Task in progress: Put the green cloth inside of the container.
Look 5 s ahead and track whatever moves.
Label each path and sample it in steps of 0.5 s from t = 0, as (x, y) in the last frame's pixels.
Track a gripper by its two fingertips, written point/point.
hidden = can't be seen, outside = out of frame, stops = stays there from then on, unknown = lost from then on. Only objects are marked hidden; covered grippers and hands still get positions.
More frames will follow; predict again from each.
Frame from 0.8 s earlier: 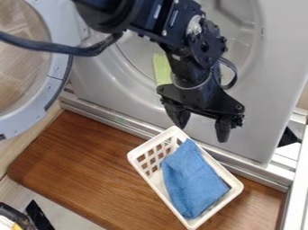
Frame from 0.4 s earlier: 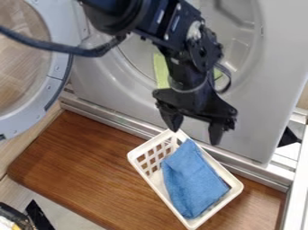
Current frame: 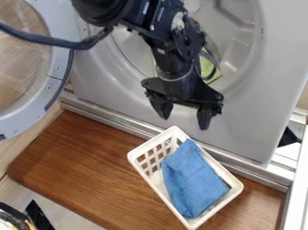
green cloth: (185, 70) (185, 70) (185, 69) (184, 68) (182, 66) (184, 66) (187, 67) (189, 75) (194, 116) (199, 157) (199, 166)
black robot gripper: (165, 119)/(204, 129) (170, 97)/(206, 106) (173, 83)/(204, 90) (173, 81)/(197, 86) (173, 78)/(190, 82) (176, 74)/(190, 78) (178, 71)/(191, 75) (181, 76)/(192, 80) (182, 119)/(194, 124) (184, 162)/(196, 168) (180, 169)/(193, 176)

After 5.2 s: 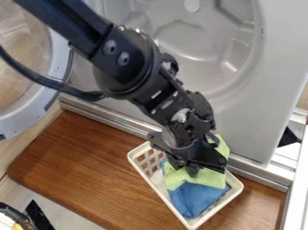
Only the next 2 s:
green cloth: (199, 166) (201, 169) (202, 172) (202, 175) (203, 177)
black robot gripper: (178, 169)/(192, 176) (172, 162)/(204, 172) (174, 142)/(210, 153) (176, 123)/(216, 133) (177, 111)/(220, 121)

